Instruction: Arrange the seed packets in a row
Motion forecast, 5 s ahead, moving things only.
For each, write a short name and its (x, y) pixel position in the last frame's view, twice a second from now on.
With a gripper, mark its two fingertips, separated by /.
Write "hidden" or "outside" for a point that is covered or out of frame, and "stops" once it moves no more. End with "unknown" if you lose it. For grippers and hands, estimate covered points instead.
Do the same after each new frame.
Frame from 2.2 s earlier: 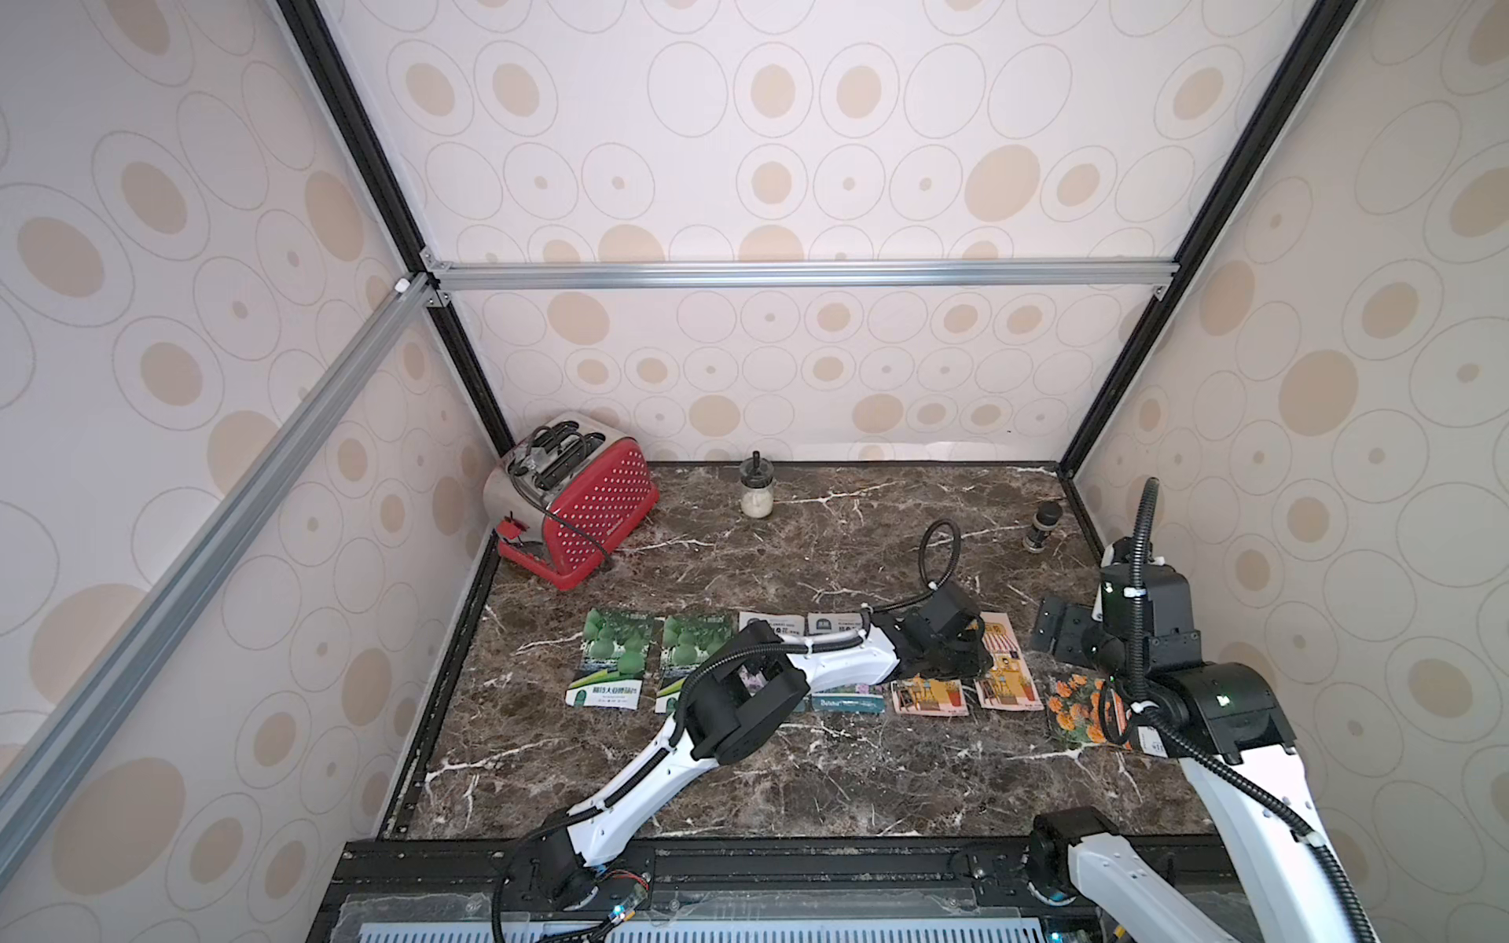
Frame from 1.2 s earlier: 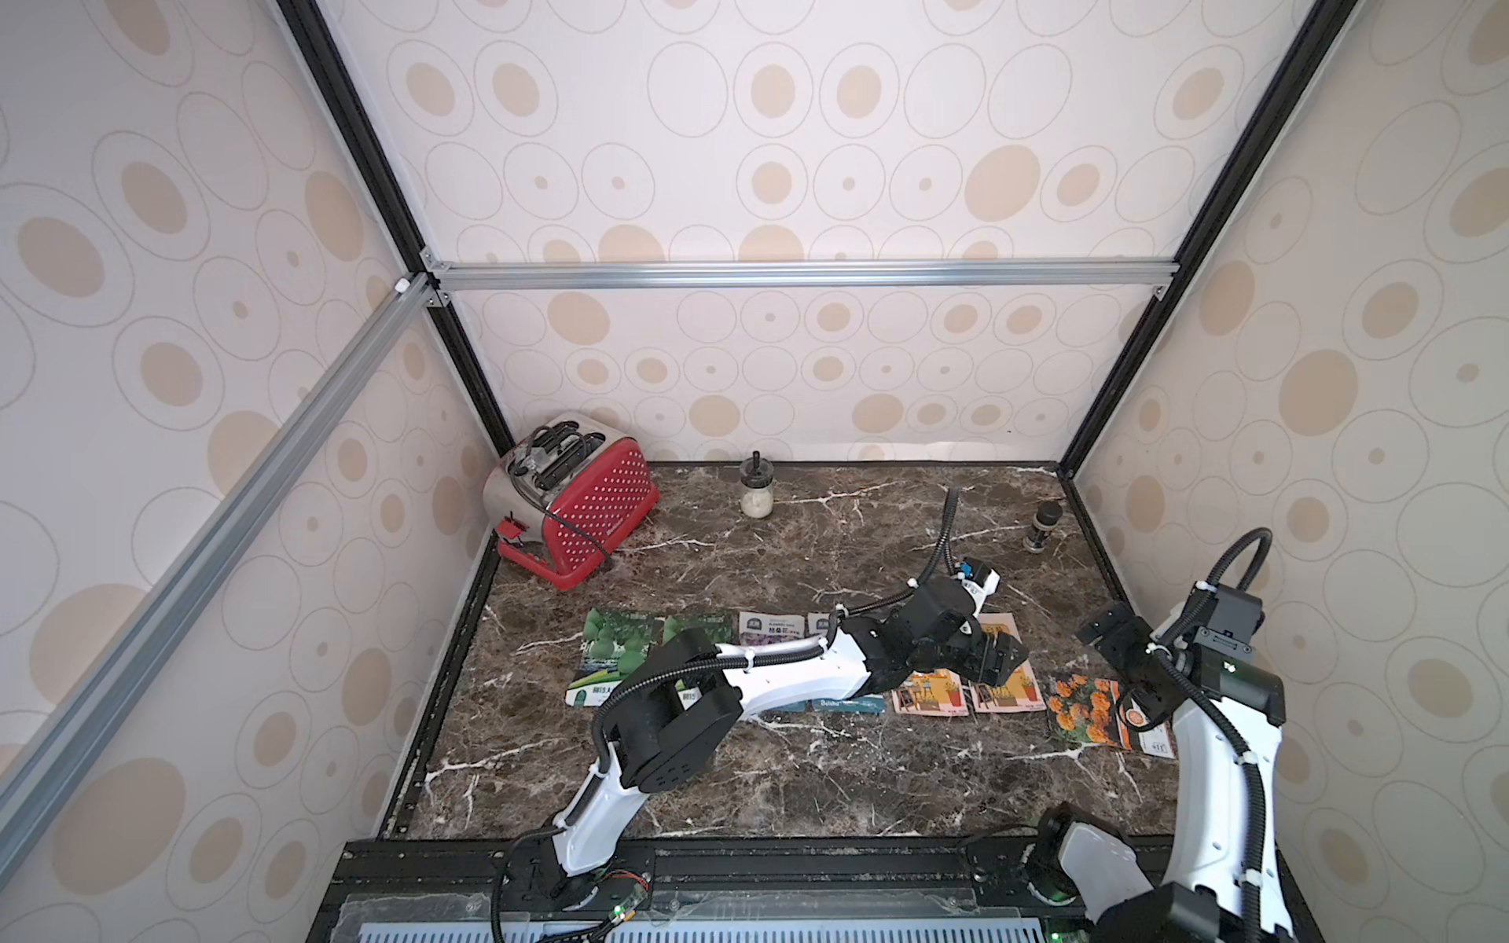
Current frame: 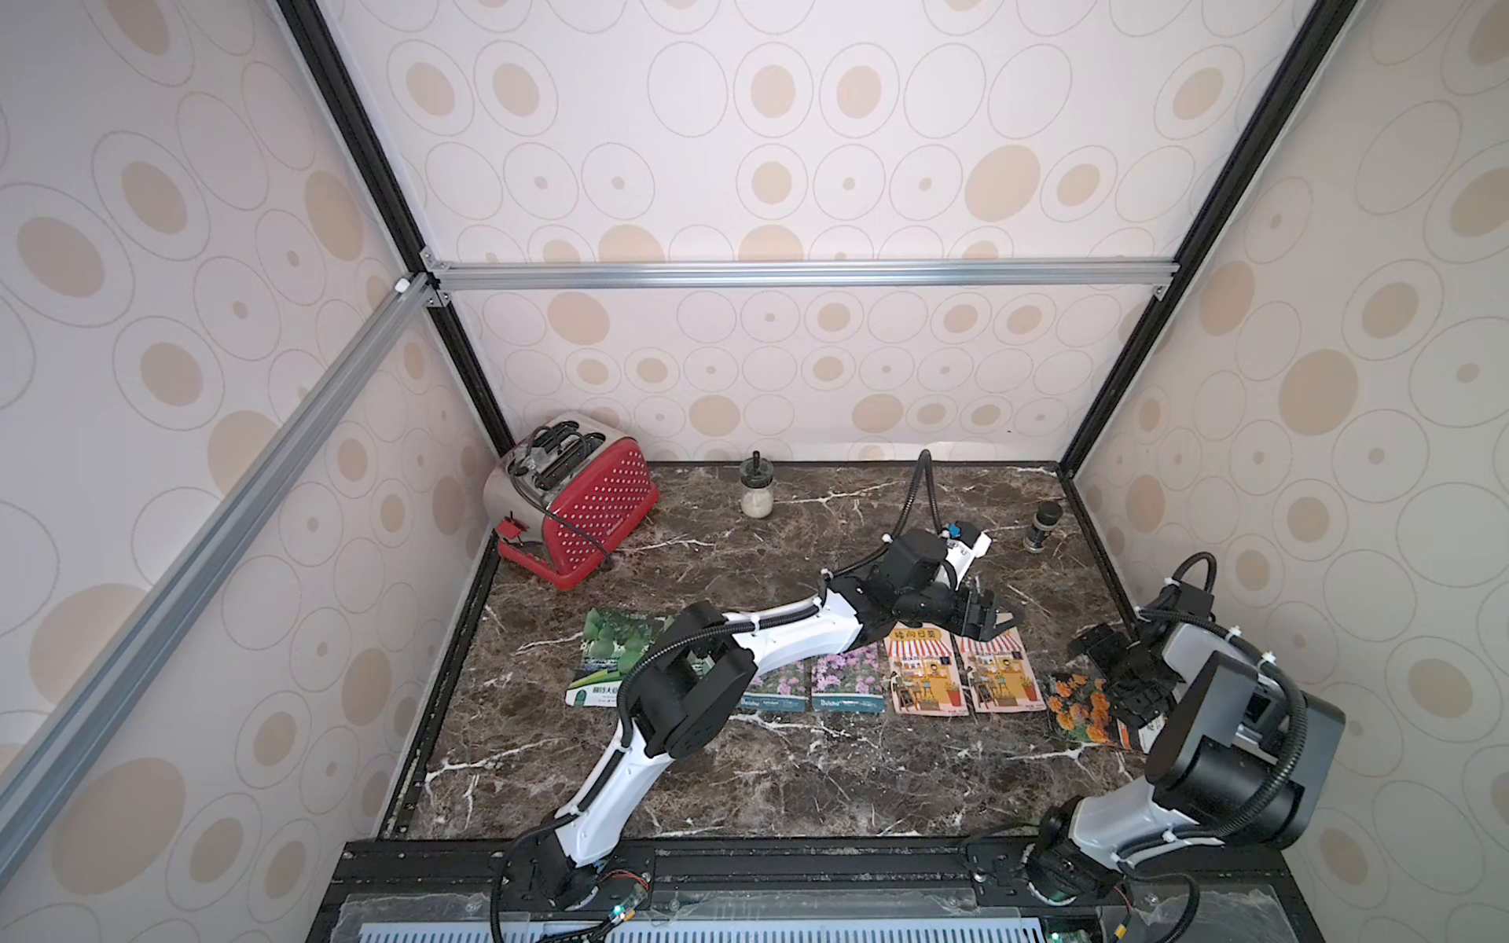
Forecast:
orange marigold seed packet: (1110, 712) (1113, 705) (1103, 699) (1094, 693) (1094, 693) (1094, 693) (1095, 694) (1102, 697) (1111, 692) (1110, 664) (1101, 627)
robot's right gripper: (1073, 658)/(1113, 712) (1073, 655)/(1117, 704) (1069, 671)/(1090, 687) (1080, 681)/(1082, 681) (1067, 627)/(1124, 670) (1045, 663)/(1097, 711) (1048, 667)/(1101, 710) (1052, 670)/(1097, 701) (1081, 686)/(1082, 686) (1096, 639)/(1097, 639) (1100, 603)/(1101, 604)

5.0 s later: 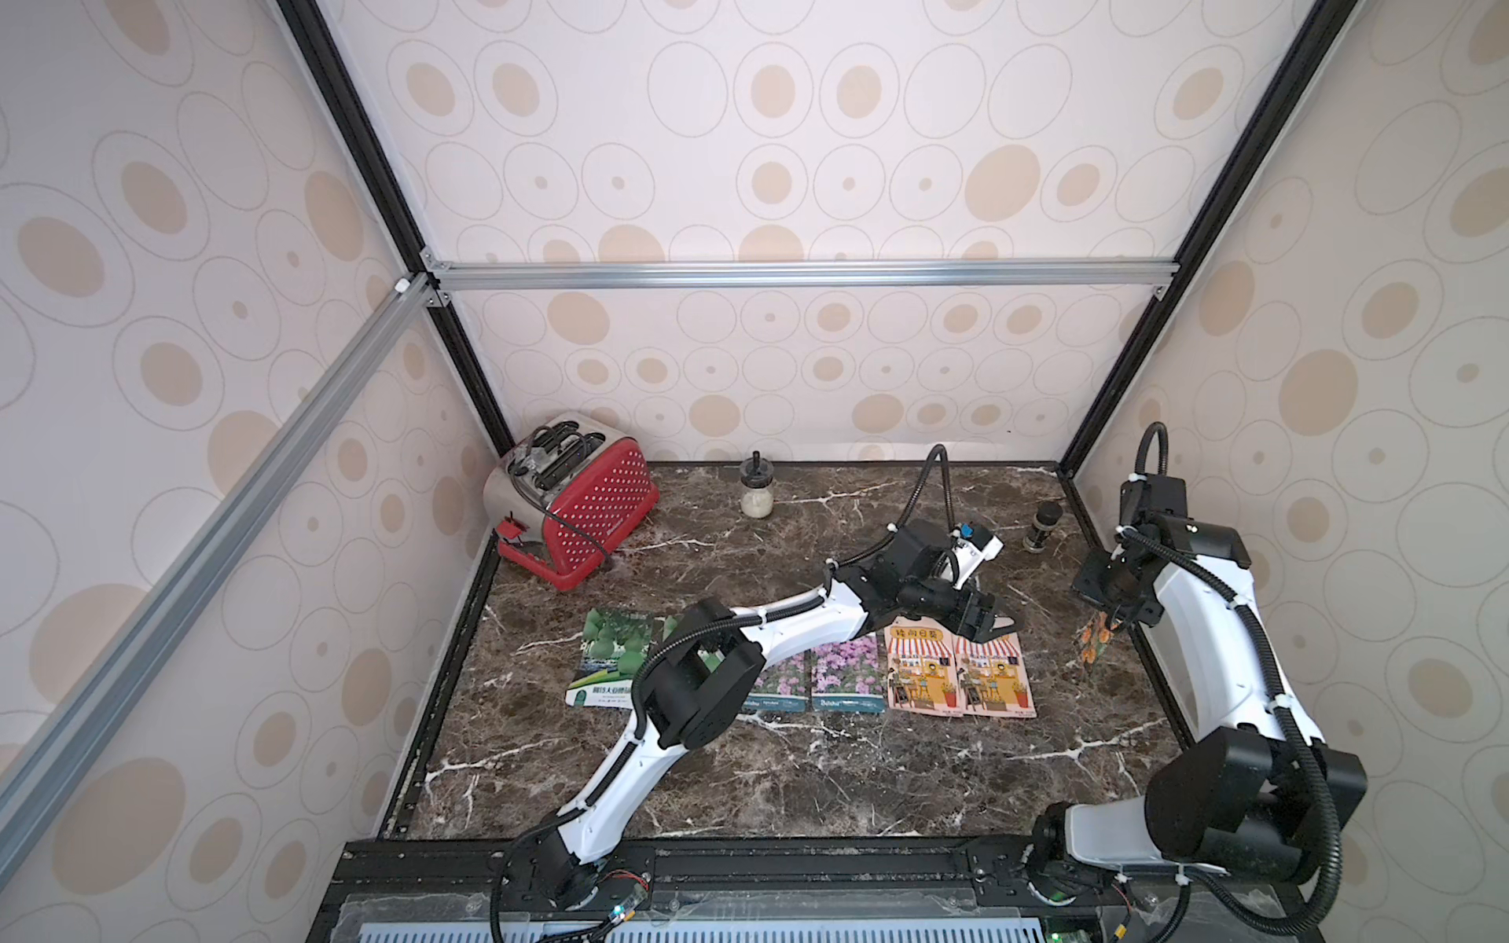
orange marigold seed packet: (1101, 627) (1084, 621) (1075, 608) (1068, 608) (1044, 581) (1021, 555) (981, 579) (953, 609) (944, 590) (946, 579) (973, 557)
robot's left gripper: (989, 606)/(1022, 626) (1026, 602)/(1059, 628) (1034, 613)/(1066, 639) (1054, 612)/(1056, 613) (1038, 618)/(1039, 619) (987, 578)/(988, 579) (934, 592)/(935, 593) (908, 602)/(908, 604) (901, 589)/(901, 590) (877, 551)/(887, 561) (839, 493)/(870, 485)
robot's right gripper: (1100, 603)/(1101, 604) (1084, 594)/(1085, 595) (1069, 587)/(1070, 588) (1063, 587)/(1064, 588) (1065, 537)/(1124, 566) (1077, 514)/(1149, 548) (1022, 515)/(1078, 526) (979, 546)/(1016, 545) (961, 557)/(985, 551) (972, 551)/(973, 551) (1007, 539)/(1008, 540)

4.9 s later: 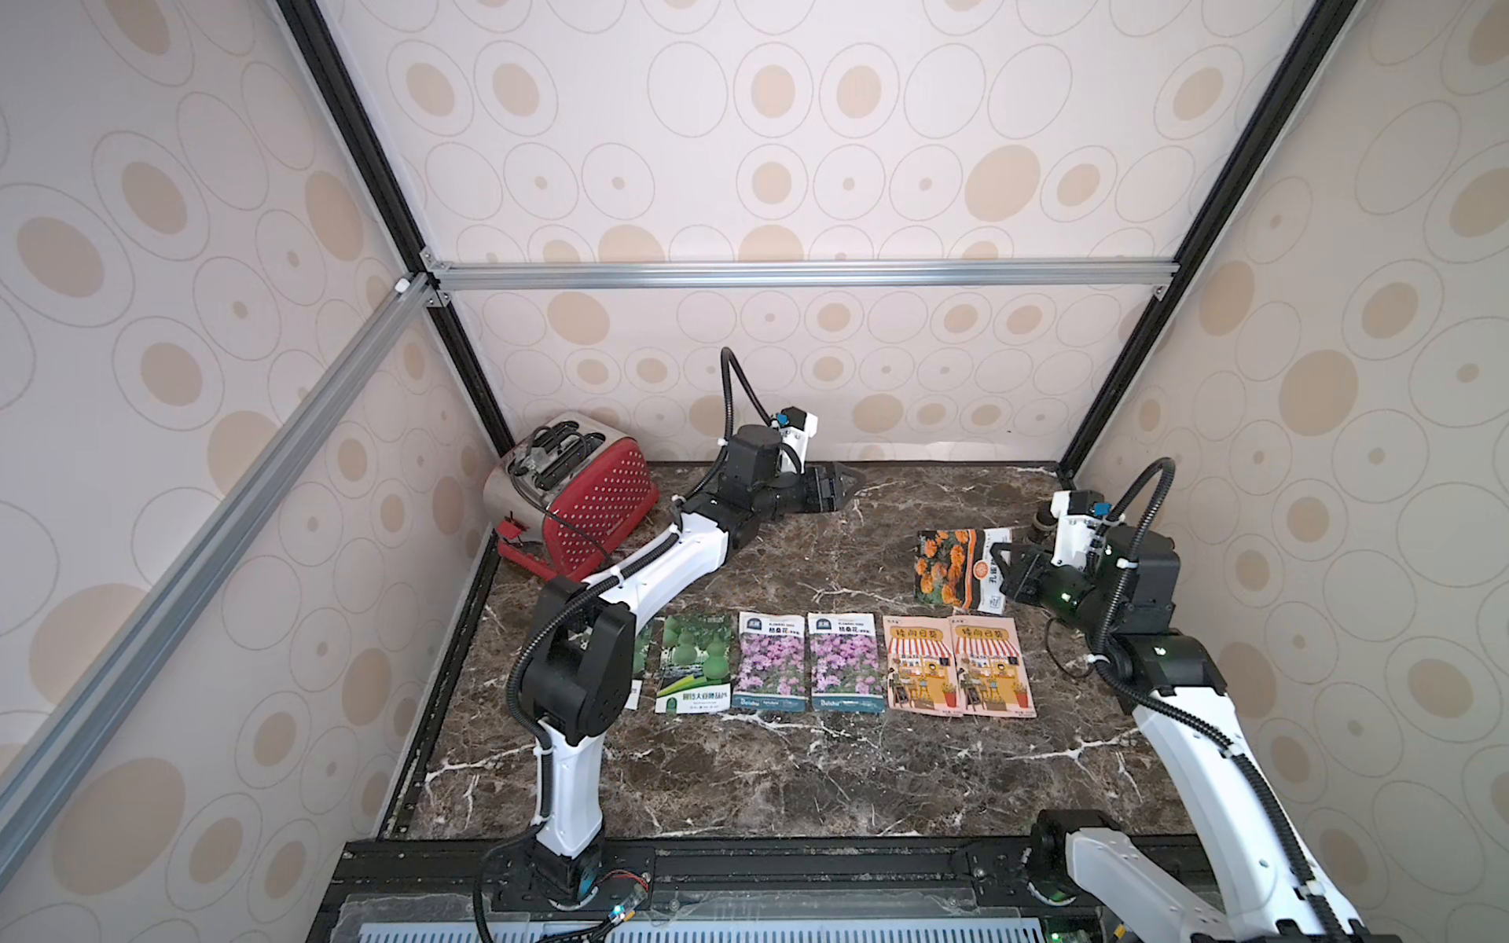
orange marigold seed packet: (962, 568) (1004, 526) (998, 517) (999, 514) (996, 511) (986, 505) (968, 513) (1017, 576) (1057, 633) (1070, 659) (1069, 660)
robot's left gripper: (834, 482)/(865, 480) (868, 522)/(896, 503) (922, 543)/(942, 517) (962, 541)/(976, 514) (958, 547)/(971, 520) (963, 521)/(963, 519) (947, 512)/(948, 511) (988, 548)/(989, 547) (1035, 629)/(1036, 629) (1050, 642)/(1051, 642) (1035, 647)/(1050, 643)
robot's right gripper: (995, 547)/(995, 547) (1040, 519)/(1041, 520) (1020, 510)/(1021, 510) (1019, 504)/(1020, 505) (1025, 504)/(1026, 505) (1025, 504)/(1026, 505) (1005, 504)/(1060, 534) (1048, 521)/(1133, 538) (1042, 549)/(1126, 561) (1040, 562)/(1123, 574) (1031, 566)/(1112, 576)

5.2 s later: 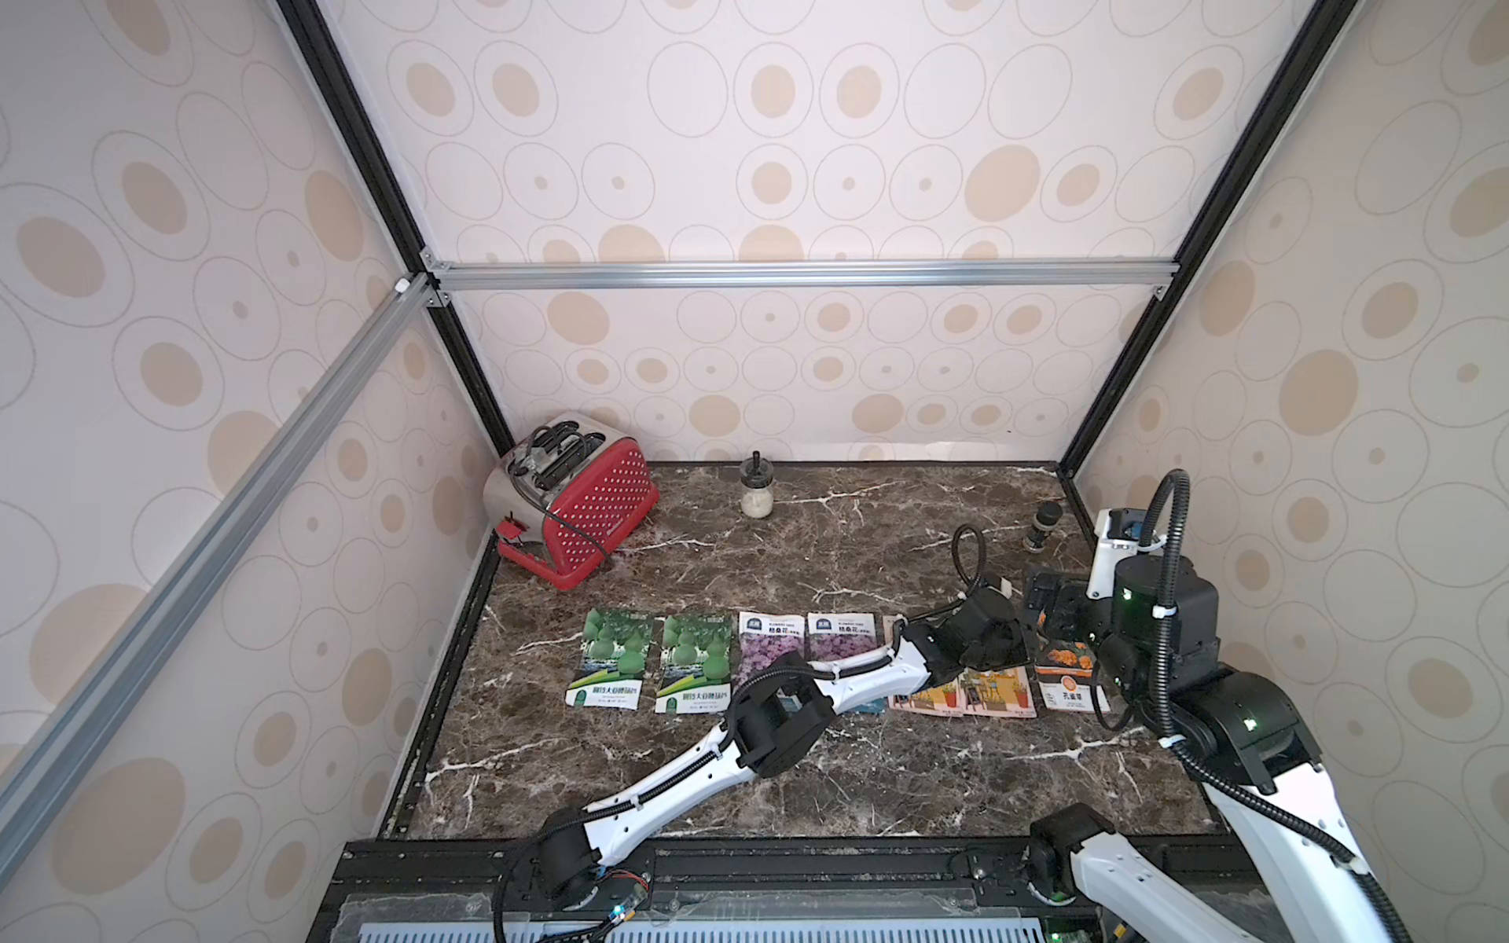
robot's left gripper: (1031, 648)/(1056, 642) (1040, 629)/(1074, 624) (1022, 627)/(1061, 623) (920, 537)/(964, 536) (671, 533)/(724, 522) (557, 576)/(614, 560) (545, 598)/(605, 592) (543, 600)/(602, 593) (545, 593)/(604, 588) (556, 585)/(615, 580) (560, 594)/(618, 588)
robot's right gripper: (1028, 567)/(1108, 576) (1028, 567)/(1109, 577) (1039, 565)/(1122, 576) (1040, 530)/(1111, 552) (1017, 539)/(1078, 557) (1019, 555)/(1073, 574) (993, 581)/(1046, 593) (958, 597)/(1012, 599) (950, 597)/(1005, 595) (958, 592)/(1014, 592) (953, 584)/(1008, 583)

